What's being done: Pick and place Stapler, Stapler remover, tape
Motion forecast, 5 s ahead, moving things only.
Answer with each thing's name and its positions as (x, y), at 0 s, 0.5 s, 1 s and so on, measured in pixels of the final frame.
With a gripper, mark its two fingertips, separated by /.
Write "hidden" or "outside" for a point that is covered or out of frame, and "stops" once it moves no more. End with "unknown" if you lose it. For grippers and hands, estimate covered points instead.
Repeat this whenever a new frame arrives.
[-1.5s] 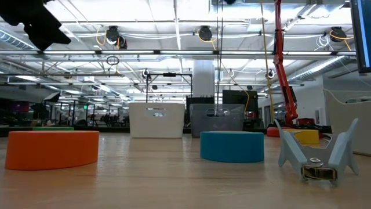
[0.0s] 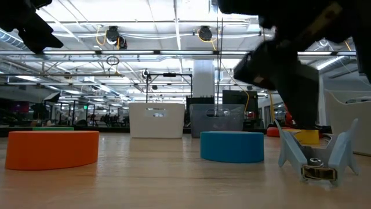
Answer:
light blue-grey staple remover: (318, 153) (314, 152) (311, 152) (308, 152) (306, 151) (301, 147) (299, 132) (312, 115) (245, 13) (207, 51) (212, 82)
robot's left gripper: (62, 46)/(52, 33) (62, 46)/(51, 32) (62, 46)/(51, 32) (62, 46)/(51, 32) (62, 46)/(51, 32) (62, 45)/(51, 32) (62, 45)/(51, 32) (62, 45)/(51, 32) (62, 44)/(51, 31) (65, 39)/(54, 24) (68, 40)/(59, 27)
robot's right gripper: (355, 105)/(293, 131) (345, 154)/(289, 161) (333, 171)/(295, 171) (319, 173)/(300, 172) (297, 171)/(294, 171) (291, 169)/(291, 169) (287, 145)/(286, 145) (302, 127)/(301, 128) (234, 25)/(234, 25) (201, 58)/(201, 58) (211, 96)/(211, 96)

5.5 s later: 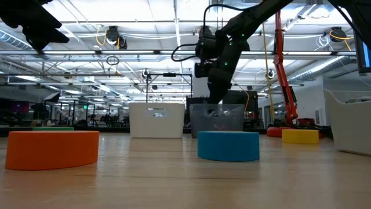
light blue-grey staple remover: (216, 113) (219, 118) (219, 119) (220, 120) (221, 120) (222, 120) (220, 121) (219, 123) (219, 126) stops
robot's right gripper: (210, 113)/(210, 113) (210, 117)/(210, 117) (211, 121)/(211, 121) (210, 121)/(210, 122) (212, 123)/(210, 123) (212, 123)/(211, 122) (205, 120)/(207, 121) (218, 125)/(220, 126) (223, 121)/(225, 122) (213, 114)/(214, 114) (213, 105)/(215, 108)

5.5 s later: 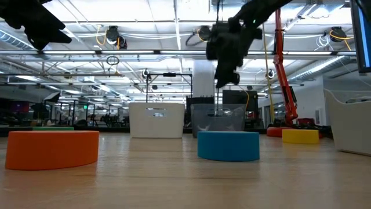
yellow tape roll: (300, 136) (300, 136) (300, 136) (300, 136) (300, 136) (300, 136) (303, 136) (299, 100) (276, 35) (283, 1) (368, 1)
robot's right gripper: (215, 83)/(217, 91) (233, 31)/(231, 41) (272, 68)/(275, 74) (288, 112)/(293, 115) (286, 120)/(292, 123) (289, 138)/(297, 141) (294, 148)/(299, 149) (292, 110)/(293, 111) (268, 34)/(269, 37) outside outside

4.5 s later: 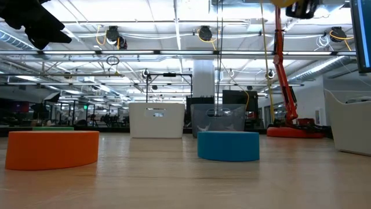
yellow tape roll: (283, 1) (368, 1) hidden hidden hidden hidden hidden hidden hidden hidden hidden
robot's right gripper: outside outside outside outside outside outside outside outside outside outside (219, 23)/(221, 45)

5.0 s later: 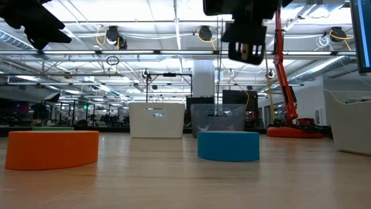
blue tape roll: (228, 146) (228, 146) (227, 146) (225, 145) (224, 145) (213, 114) hidden hidden hidden hidden hidden
robot's right gripper: (219, 23)/(221, 45) (225, 70)/(223, 88) (213, 111)/(212, 119) (209, 124)/(208, 129) (214, 159)/(213, 160) (204, 136)/(204, 138) outside/(243, 4) outside outside outside outside

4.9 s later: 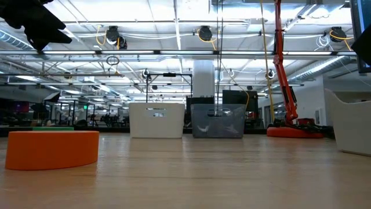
white plastic basket: (361, 124) (363, 123) (366, 122) (369, 120) stops
robot's left gripper: (72, 41)/(65, 28) (73, 41)/(67, 29) (74, 41)/(69, 30) (74, 41)/(68, 30) (76, 36)/(71, 24) (91, 4)/outside (94, 6)/outside (65, 47)/(51, 26) (79, 98)/(71, 88) (68, 140)/(57, 137) (77, 153)/(70, 152)
robot's right gripper: outside outside outside outside outside (332, 23)/(332, 24) (331, 22)/(331, 22) (342, 26)/(342, 26) stops

